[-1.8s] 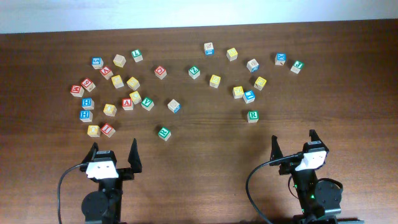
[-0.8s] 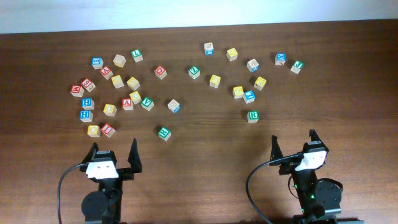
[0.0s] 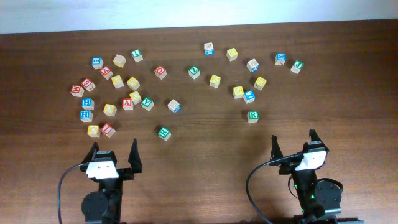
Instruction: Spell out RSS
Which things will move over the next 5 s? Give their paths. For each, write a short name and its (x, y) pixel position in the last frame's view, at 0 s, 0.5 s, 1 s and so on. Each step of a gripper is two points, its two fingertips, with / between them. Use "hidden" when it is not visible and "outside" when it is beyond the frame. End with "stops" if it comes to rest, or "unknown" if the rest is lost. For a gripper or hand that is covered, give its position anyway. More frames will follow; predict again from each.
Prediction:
green R letter block: (164, 134) (164, 134) (164, 134) (164, 134) (164, 134) (164, 134) (164, 134) (168, 131) (173, 126) (175, 135) (173, 136)
robot's left gripper: (97, 144)/(131, 141) (129, 135)/(161, 154) (135, 121)/(166, 145) (134, 121)/(163, 132) (150, 142)/(178, 140) (143, 149)/(167, 131) (154, 141)/(167, 128) (159, 136)/(163, 132) (168, 129)/(174, 128) (170, 132)/(177, 132) (166, 132)/(179, 131)

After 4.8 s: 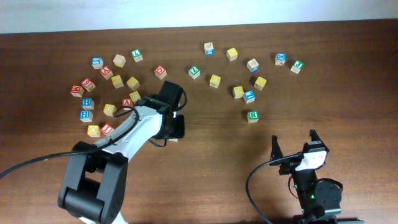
yellow S letter block: (133, 83) (133, 83) (133, 83) (133, 83) (133, 83) (133, 83) (133, 83) (133, 83) (133, 83) hidden (144, 80)
robot's left gripper: (167, 133)/(178, 132) (165, 134)/(179, 134) (168, 137)/(175, 136) (160, 138)/(182, 136) (148, 87)/(179, 78) (95, 94)/(123, 78) (116, 82)/(141, 73) (120, 77)/(140, 65) (126, 86)/(140, 75) (127, 86)/(137, 78) (135, 77)/(140, 73)

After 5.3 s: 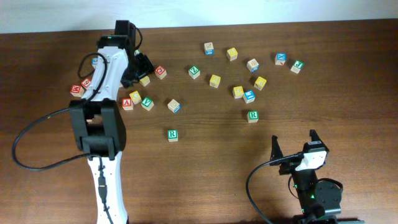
yellow S letter block: (144, 80) (143, 80) (141, 79) (155, 98) (188, 140) hidden hidden hidden hidden hidden (187, 135)
robot's left gripper: (133, 82)/(149, 72) (138, 80)/(143, 78) (144, 76)/(150, 73) (152, 85)/(159, 83) (191, 147)/(199, 148) (181, 137)/(188, 137) (180, 138)/(187, 138) (179, 134)/(190, 133) (181, 135)/(188, 135) (181, 138)/(190, 137) (183, 125)/(198, 123)

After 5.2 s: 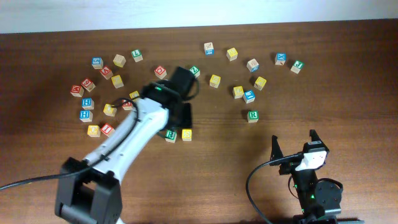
robot's left gripper: (170, 123)/(187, 122) (128, 131)/(147, 125) (152, 140)/(171, 139) (157, 138)/(173, 135) (160, 138)/(173, 135) (164, 136)/(172, 134) (163, 136)/(174, 134) (164, 138)/(172, 137) (164, 136)/(173, 134) (163, 118)/(182, 114) (182, 131)/(199, 132)

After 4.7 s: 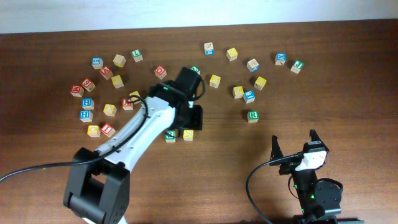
robot's left gripper: (180, 123)/(197, 122) (181, 134)/(196, 136) (184, 137)/(193, 137) (182, 140)/(190, 139) (177, 135)/(186, 134) (179, 120)/(193, 118) (131, 86)/(162, 76) (99, 87)/(129, 74) (93, 89)/(123, 74) (97, 94)/(126, 81) (72, 104)/(100, 86)

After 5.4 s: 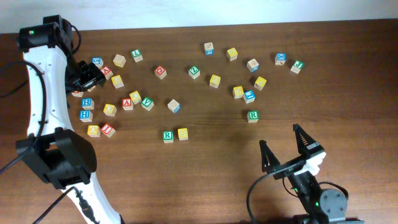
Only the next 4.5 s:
yellow S letter block: (215, 81) (215, 81) (215, 81) (215, 81) hidden (205, 105) (202, 131) stops
robot's right gripper: (263, 141)/(291, 128) (277, 130)/(310, 105) (230, 48)/(256, 36) (209, 82)/(221, 66) (212, 84)/(215, 81) (205, 103)/(208, 102) (199, 130)/(203, 129) (191, 132)/(204, 130) (246, 76)/(280, 79) (279, 72)/(312, 81)

